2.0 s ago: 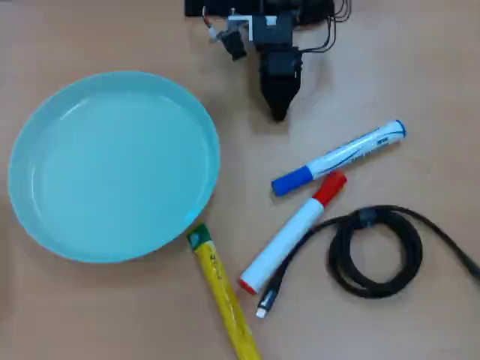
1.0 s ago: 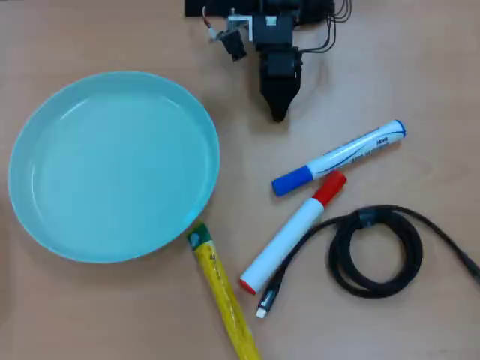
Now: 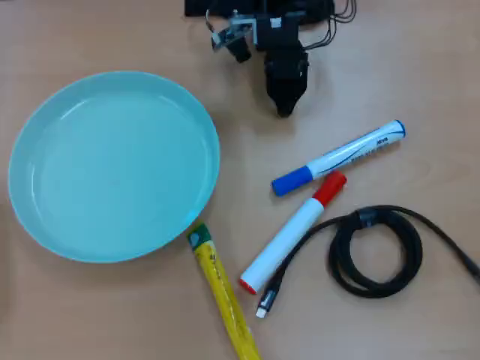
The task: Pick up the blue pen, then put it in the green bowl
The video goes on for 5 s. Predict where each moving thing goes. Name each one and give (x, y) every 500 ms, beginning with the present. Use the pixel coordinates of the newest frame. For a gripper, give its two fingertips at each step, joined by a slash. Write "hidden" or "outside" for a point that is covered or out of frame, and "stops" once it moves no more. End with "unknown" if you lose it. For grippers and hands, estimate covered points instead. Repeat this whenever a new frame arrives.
white marker with blue cap: (339, 158) (339, 158) (339, 158) (339, 158) (339, 158) (339, 158) (339, 159) (339, 159) (339, 158) (341, 159) (329, 109)
gripper: (284, 112)/(284, 112) (310, 89)/(310, 89) (347, 42)/(346, 39) (361, 72)/(342, 53) (363, 133)/(331, 87) (364, 169)/(334, 123) (365, 180)/(338, 133) (363, 186)/(340, 139) (355, 175)/(339, 142) (342, 160)/(336, 148) (333, 124)/(332, 122)

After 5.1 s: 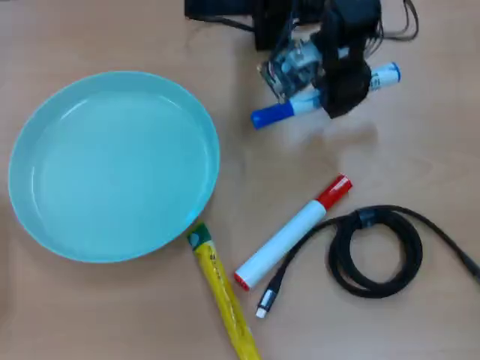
white marker with blue cap: (325, 96) (319, 59) (292, 45) (233, 39) (190, 42) (166, 75) (150, 123) (137, 145) (114, 165) (95, 183) (87, 190)
gripper: (335, 116)/(333, 113) (333, 83)/(332, 81) (305, 76)/(304, 74) (228, 83)/(230, 82) (176, 61)/(179, 62) (147, 100)/(150, 100) (139, 143)/(142, 142) (125, 158)/(140, 155) (89, 156)/(141, 150) (112, 152)/(161, 143) (167, 103)/(207, 105)

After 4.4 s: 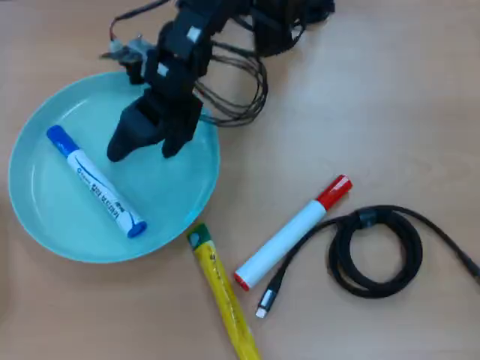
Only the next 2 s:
white marker with blue cap: (97, 182) (88, 188) (80, 195) (87, 189) (81, 194)
gripper: (110, 162)/(159, 151) (145, 96)/(189, 102) (241, 131)/(253, 123) (267, 120)/(272, 113) (273, 127)/(274, 122)

